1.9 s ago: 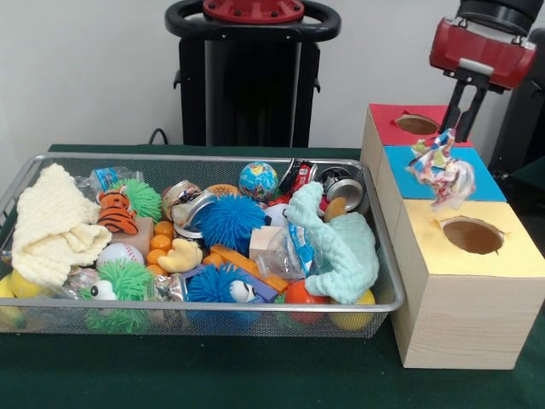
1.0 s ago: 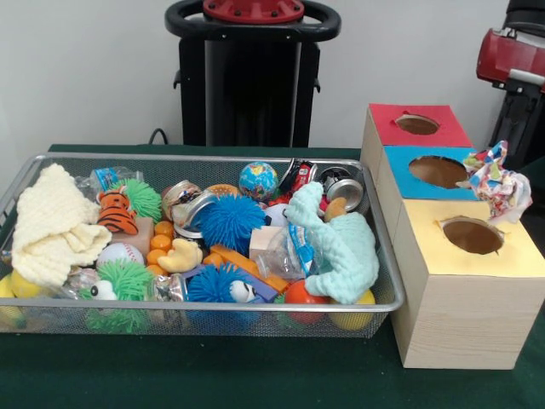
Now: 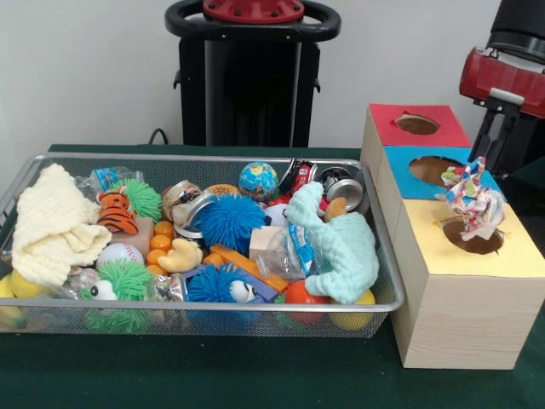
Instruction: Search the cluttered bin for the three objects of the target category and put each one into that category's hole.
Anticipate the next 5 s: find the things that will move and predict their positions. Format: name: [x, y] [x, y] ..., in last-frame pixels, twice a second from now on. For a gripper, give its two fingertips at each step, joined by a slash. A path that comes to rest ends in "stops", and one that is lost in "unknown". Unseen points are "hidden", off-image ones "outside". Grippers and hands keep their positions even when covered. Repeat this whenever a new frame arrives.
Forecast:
crumpled multicoloured paper: [473, 199] [467, 204] [463, 195] [462, 184] [464, 186] [468, 197] [474, 216] stops
gripper: [475, 162]/[475, 162] [464, 172]/[464, 172] [450, 187]/[450, 187] [450, 191]/[450, 191] [450, 191]/[450, 191] [458, 192]/[458, 192] [478, 191]/[478, 191] [483, 189]/[483, 189] [483, 189]/[483, 189] [498, 195]/[464, 183] [497, 195]/[462, 182]

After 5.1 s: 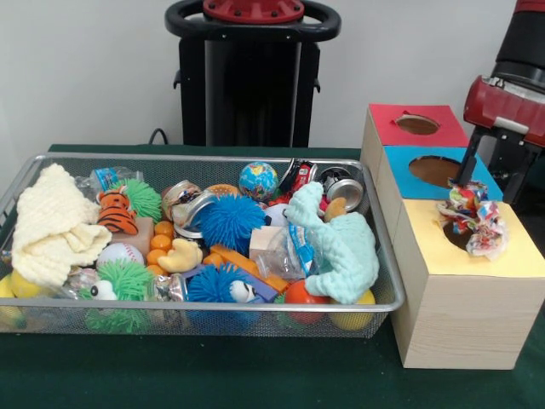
crumpled multicoloured paper: [475, 217] [479, 216] [479, 216] [479, 217] [479, 217] [478, 218] [479, 222] [479, 224] [483, 228] [486, 229] [490, 232]
gripper: [495, 194]/[461, 181] [489, 176]/[463, 166] [478, 163]/[478, 163] [472, 162]/[472, 162] [463, 171]/[463, 171] [454, 179]/[454, 179] [449, 191]/[449, 191] [454, 198]/[454, 198] [464, 209]/[464, 209] [467, 212]/[467, 212] [470, 214]/[470, 214]

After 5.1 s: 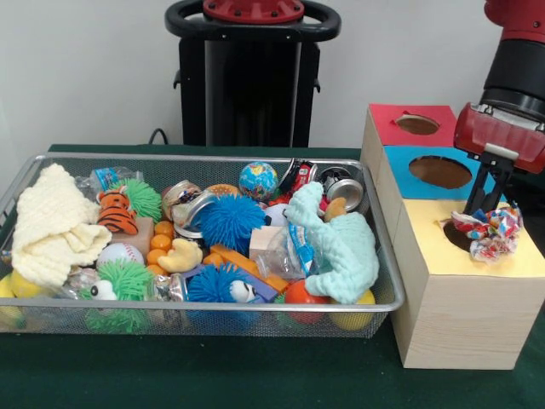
crumpled multicoloured paper: [490, 233] [495, 242] [530, 397] [533, 405] stops
gripper: [471, 214]/[471, 214] [466, 214]/[466, 214] [459, 214]/[459, 214] [456, 197]/[456, 197] [446, 189]/[446, 189] [455, 179]/[455, 179] [458, 173]/[458, 173] [454, 171]/[454, 171] [450, 170]/[450, 170] [452, 169]/[452, 169] [466, 164]/[466, 164]

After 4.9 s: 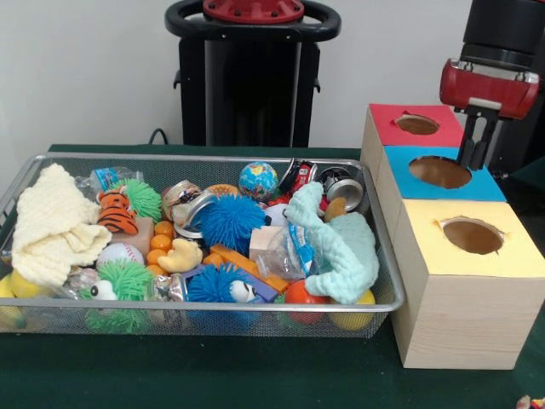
gripper: [462, 164]/[462, 164] [466, 163]/[466, 163] [478, 166]/[450, 160] [479, 166]/[446, 159] [483, 159]/[450, 152] [482, 111]/[447, 105] [463, 69]/[426, 63] [445, 49]/[407, 41] [416, 38]/[379, 30] [365, 41]/[330, 32] [328, 51]/[295, 42]

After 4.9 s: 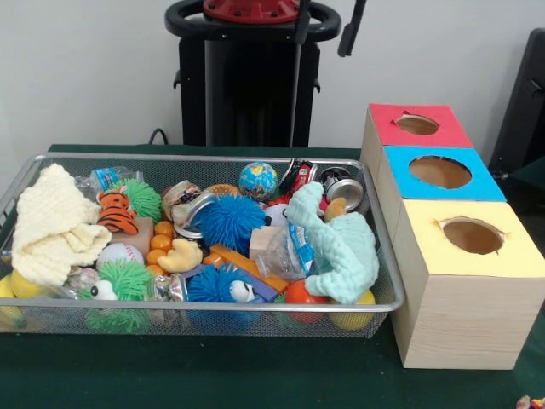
gripper: [329, 51]/[296, 41] [291, 68]/[259, 59] [281, 87]/[250, 79] [274, 117]/[243, 109] [272, 139]/[242, 132] [273, 147]/[243, 140] [274, 151]/[244, 145] [275, 151]/[245, 145] [278, 151]/[248, 145] stops

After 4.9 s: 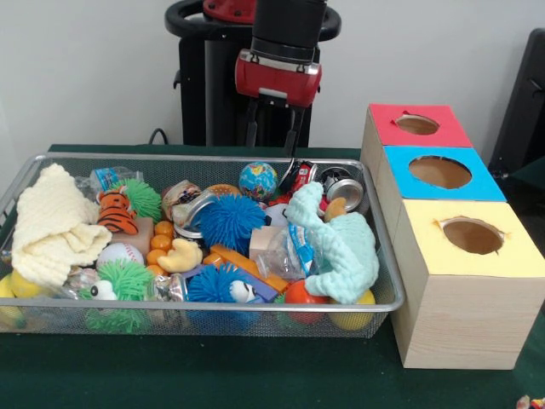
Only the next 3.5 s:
gripper: [279, 152]/[250, 145] [281, 152]/[252, 146] [291, 151]/[261, 145] stops

